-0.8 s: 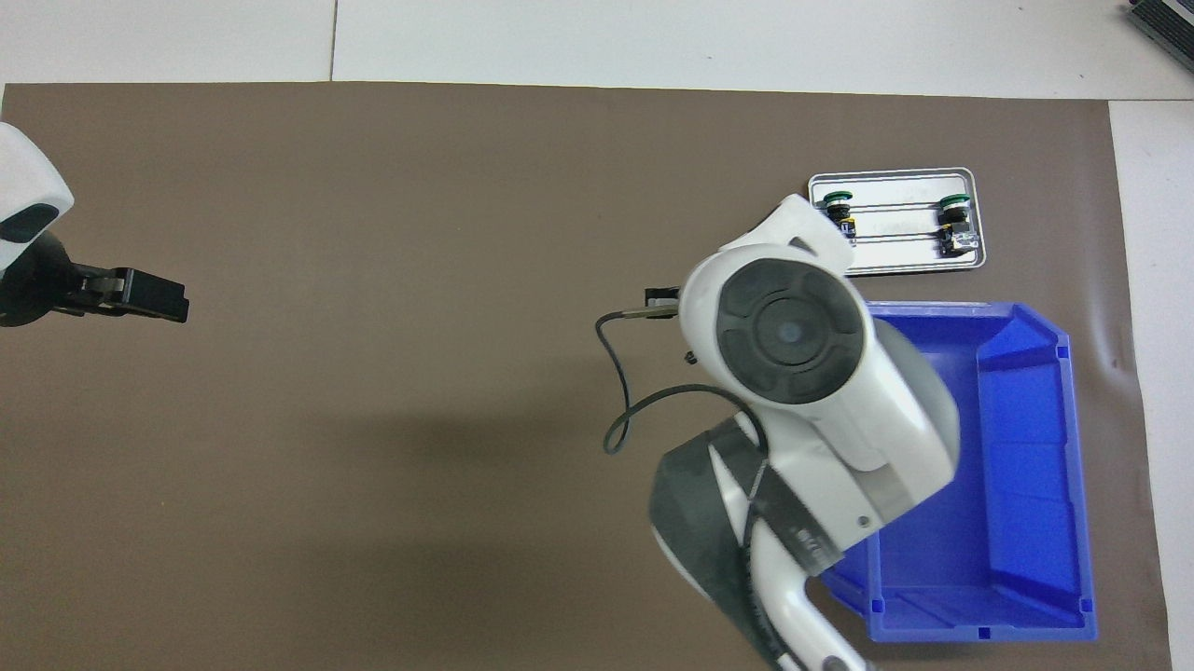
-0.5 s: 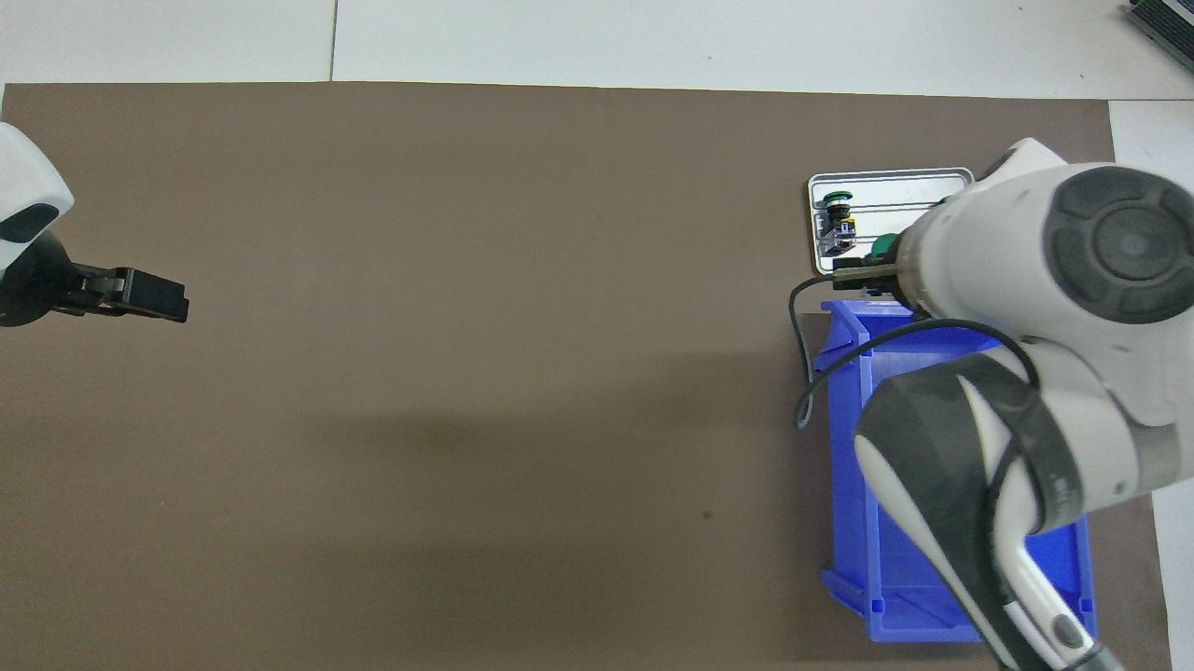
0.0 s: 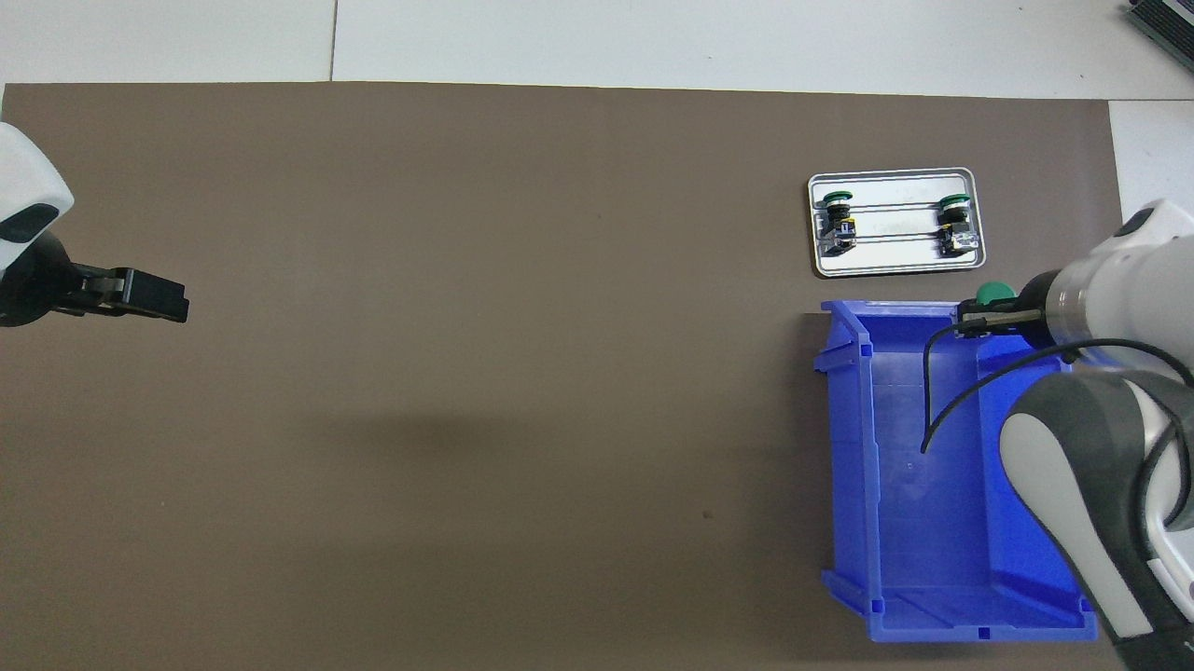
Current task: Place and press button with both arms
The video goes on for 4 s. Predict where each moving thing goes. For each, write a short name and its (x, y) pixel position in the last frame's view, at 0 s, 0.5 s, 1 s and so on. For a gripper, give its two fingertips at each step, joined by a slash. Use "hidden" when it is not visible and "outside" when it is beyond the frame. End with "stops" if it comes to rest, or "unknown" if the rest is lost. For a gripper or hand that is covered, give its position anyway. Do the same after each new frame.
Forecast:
green push button: (985, 298) (950, 366) (943, 377) stops
robot's right gripper: (992, 318)/(963, 320) (954, 377)/(930, 378) (941, 390)/(916, 390) (973, 377)/(905, 376) (1053, 346)/(970, 337) (1175, 324)/(1070, 312) (1159, 305)/(1057, 299) (1192, 312)/(1083, 308) (1185, 301)/(1078, 298)

